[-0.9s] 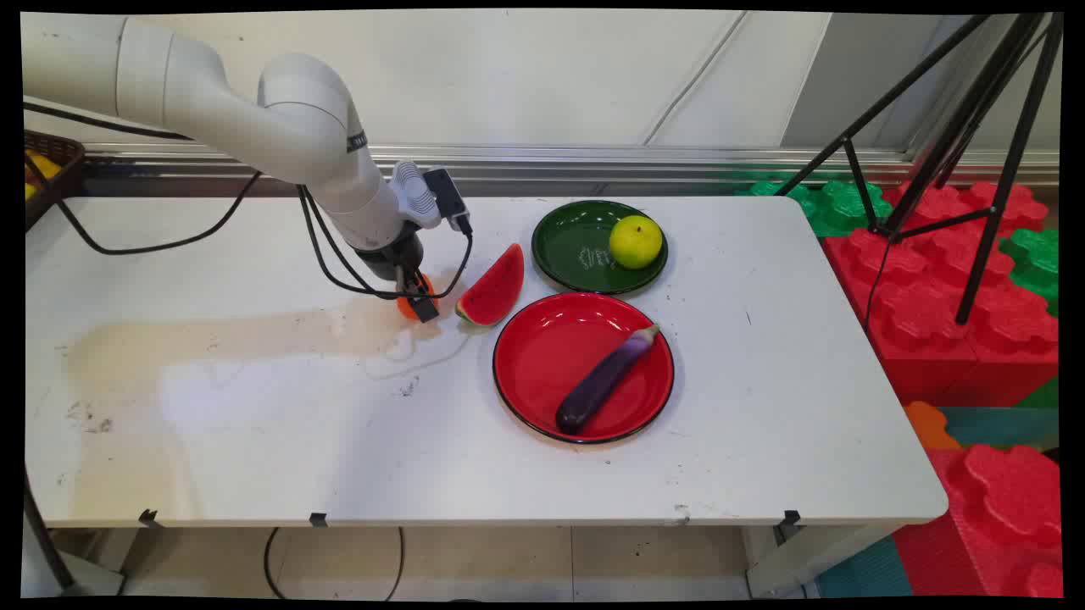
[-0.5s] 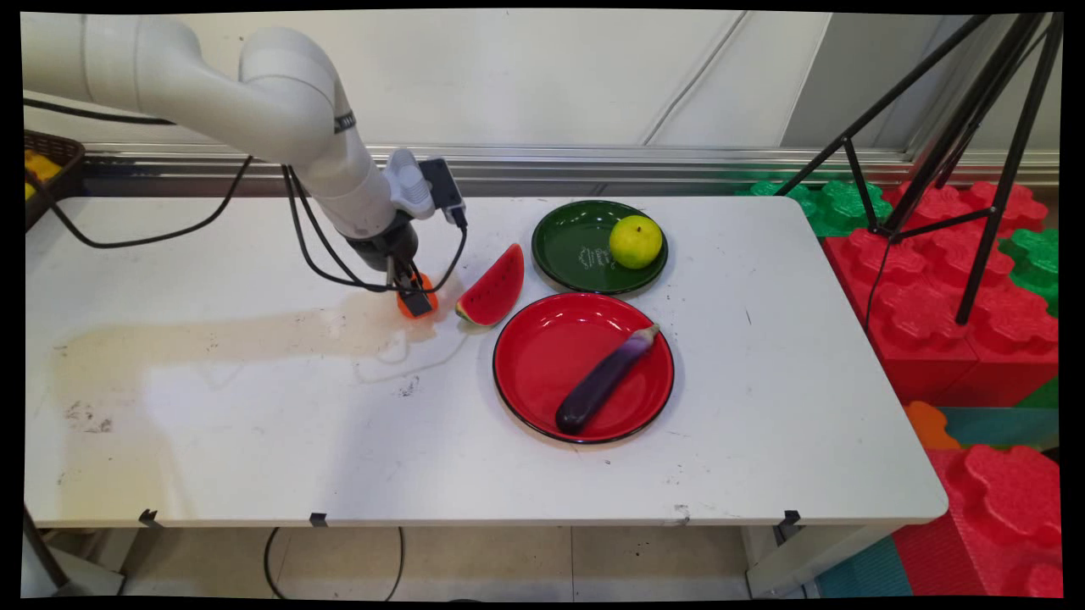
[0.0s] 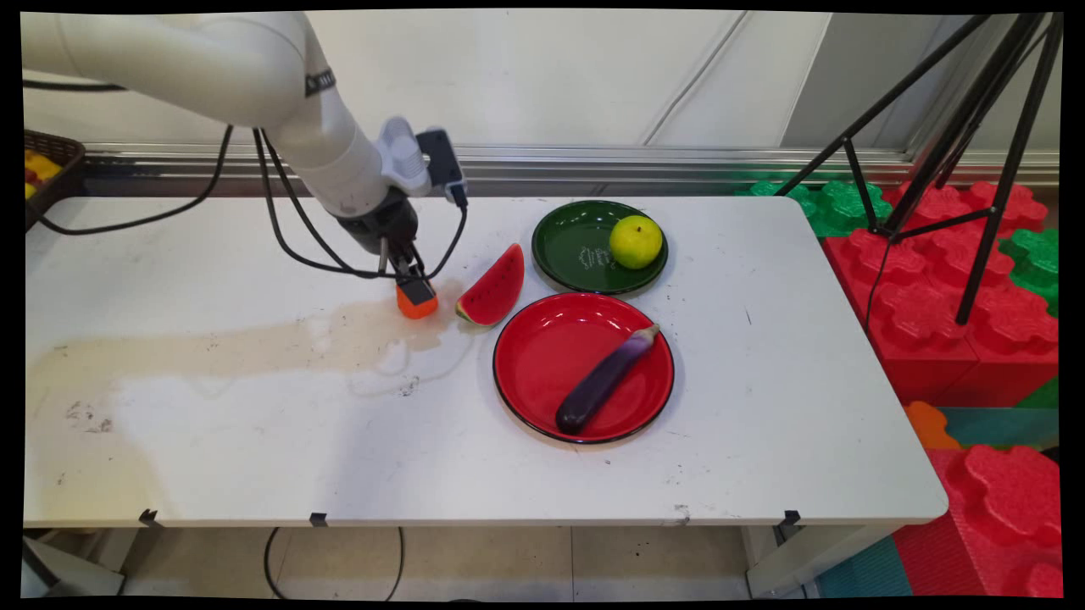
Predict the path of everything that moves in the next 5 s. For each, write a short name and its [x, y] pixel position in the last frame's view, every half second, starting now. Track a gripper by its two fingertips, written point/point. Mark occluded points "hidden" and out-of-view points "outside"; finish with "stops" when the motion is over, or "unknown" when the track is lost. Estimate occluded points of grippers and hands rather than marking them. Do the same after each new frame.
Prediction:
purple eggplant: [605, 380] [605, 380] [605, 380] [605, 380] [605, 380] [605, 380] [604, 379] [601, 377] [598, 357] [578, 313] [523, 288]
robot gripper: [424, 302]/[410, 268] [452, 300]/[432, 268] [508, 324]/[485, 293] [566, 350]/[539, 320] [609, 374]/[579, 344] [630, 395]/[597, 363] [630, 400]/[600, 369] [621, 393]/[600, 368] [616, 369]/[599, 347] [596, 325]/[579, 302] [536, 301]/[520, 276]

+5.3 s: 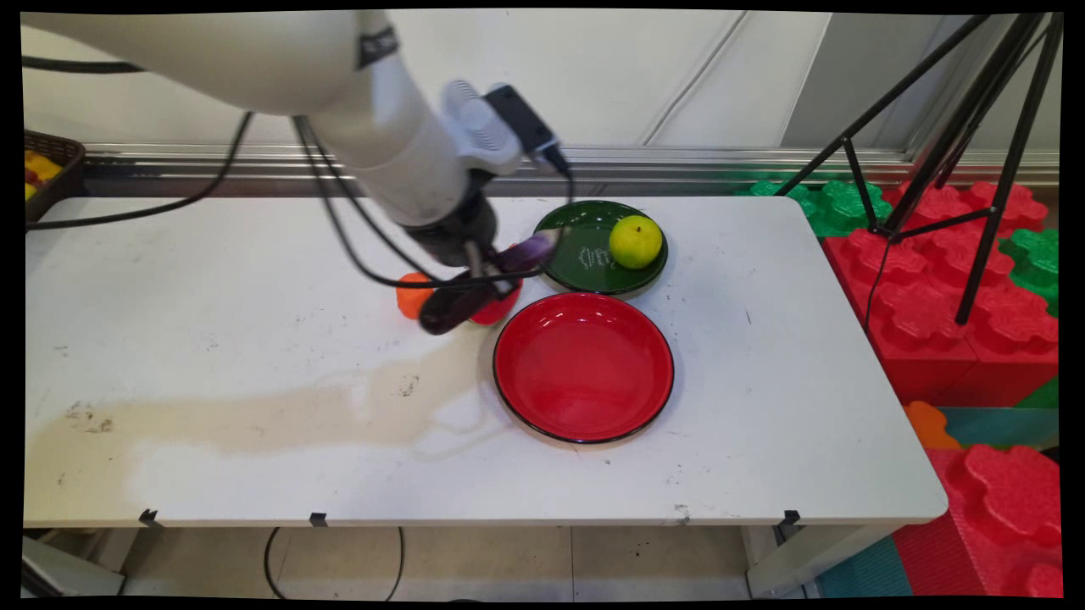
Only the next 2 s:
purple eggplant: [487, 281] [439, 309] [399, 336] [407, 353] [412, 366]
robot gripper: [497, 295]/[481, 269] [447, 323]/[434, 298] [404, 350]/[394, 324] [412, 366]/[402, 342] [417, 378]/[407, 354]

